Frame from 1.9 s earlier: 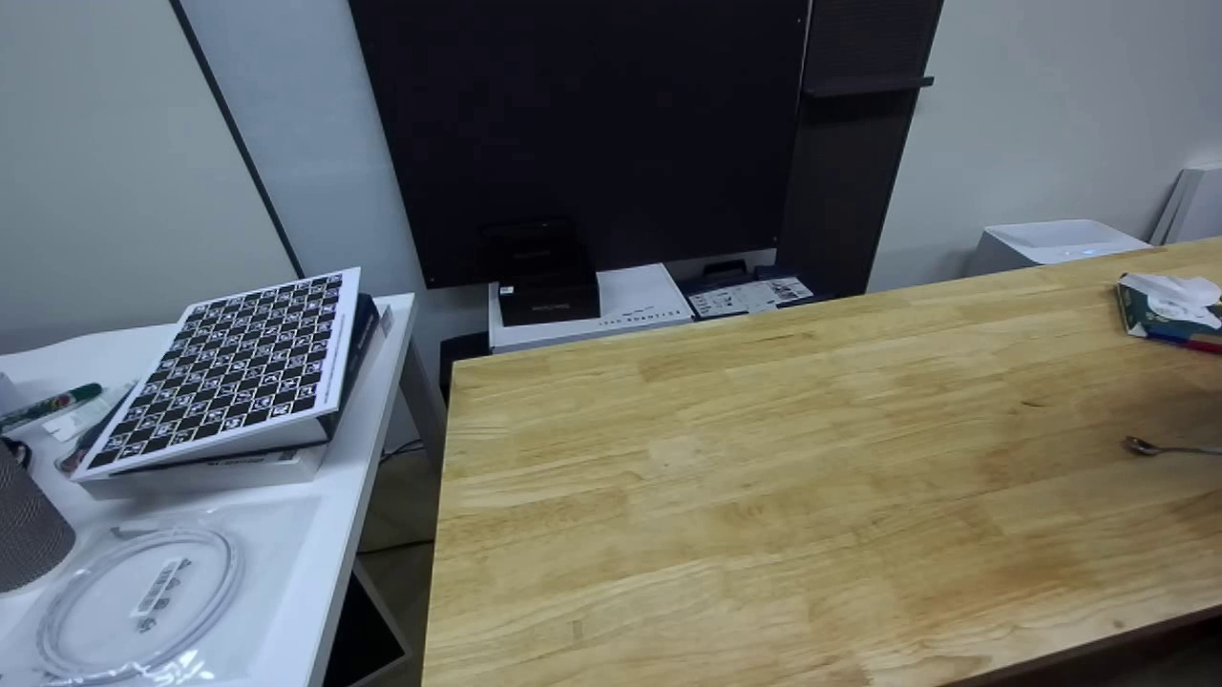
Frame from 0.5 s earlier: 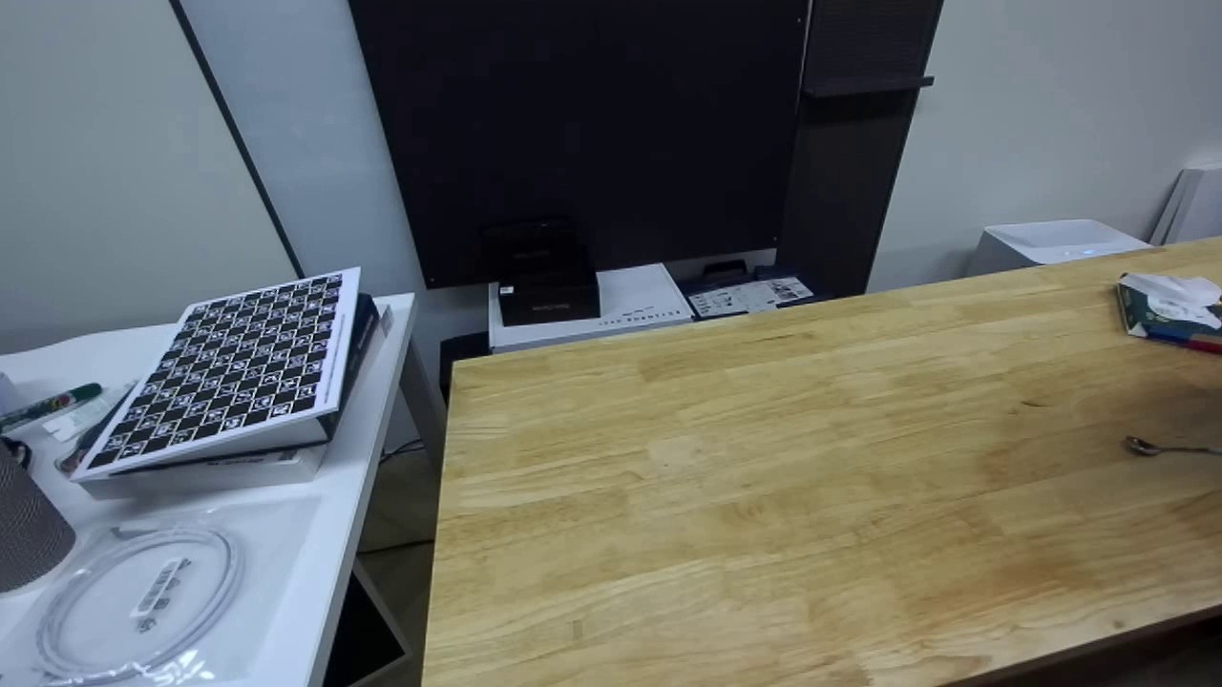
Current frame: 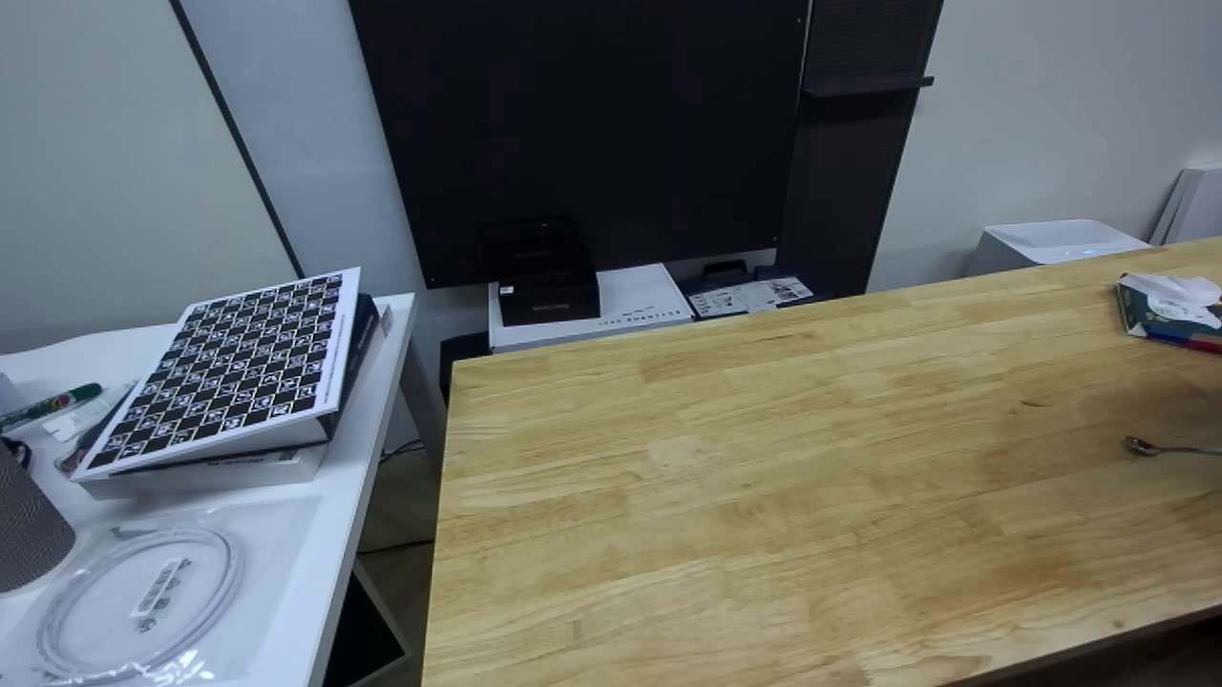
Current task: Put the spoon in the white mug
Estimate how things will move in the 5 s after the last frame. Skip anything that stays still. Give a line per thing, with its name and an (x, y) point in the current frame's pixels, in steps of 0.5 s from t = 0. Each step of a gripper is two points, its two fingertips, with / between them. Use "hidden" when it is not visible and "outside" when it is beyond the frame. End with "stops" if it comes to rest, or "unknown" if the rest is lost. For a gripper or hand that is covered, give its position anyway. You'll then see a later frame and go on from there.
robot gripper: outside outside outside outside outside outside outside (1205, 424)/(1218, 441) (1167, 418)/(1182, 435) outside outside

